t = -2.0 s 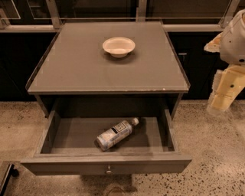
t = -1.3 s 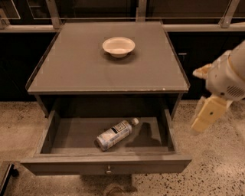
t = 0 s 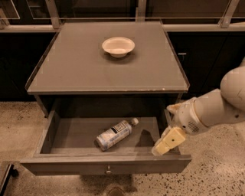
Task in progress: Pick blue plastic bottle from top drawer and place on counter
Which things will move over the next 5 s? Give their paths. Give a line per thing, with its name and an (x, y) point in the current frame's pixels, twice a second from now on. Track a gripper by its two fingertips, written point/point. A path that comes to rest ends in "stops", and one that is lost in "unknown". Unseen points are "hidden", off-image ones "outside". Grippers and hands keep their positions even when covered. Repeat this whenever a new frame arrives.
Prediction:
gripper with yellow fingers: (155, 153)/(168, 108) (139, 150)/(153, 107) (123, 148)/(137, 105) (117, 147)/(133, 103) (115, 148)/(132, 105) (113, 145)/(133, 103) (110, 146)/(130, 105) (108, 147)/(127, 108) (107, 147)/(126, 108) (103, 146)/(123, 108) (101, 147)/(118, 108)

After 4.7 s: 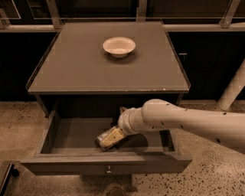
blue-labelled plastic bottle: (117, 134) (117, 134) (117, 134) (117, 134) (117, 134) (119, 132) (119, 132) (119, 133) (118, 133) (124, 127) (125, 113)
gripper with yellow fingers: (102, 145)/(121, 108) (101, 148)/(116, 109) (101, 150)/(113, 111) (102, 151)/(112, 112) (101, 149)/(109, 115) (101, 144)/(107, 120) (101, 140)/(106, 122) (100, 140)/(105, 122) (100, 139)/(104, 121) (106, 133)/(111, 113) (106, 120)/(111, 99)

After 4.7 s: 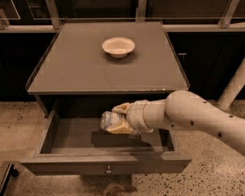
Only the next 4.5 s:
blue-labelled plastic bottle: (126, 124) (125, 108) (123, 103) (123, 99) (125, 86) (127, 75) (128, 73) (130, 72) (131, 70) (131, 70)
gripper with yellow fingers: (107, 130)/(113, 110) (106, 116)/(111, 93) (105, 111)/(109, 88) (104, 108)/(108, 84) (105, 95)/(109, 71) (107, 85)/(110, 61) (108, 82)/(111, 60) (109, 79)/(113, 59) (111, 76)/(114, 57) (111, 76)/(114, 57)

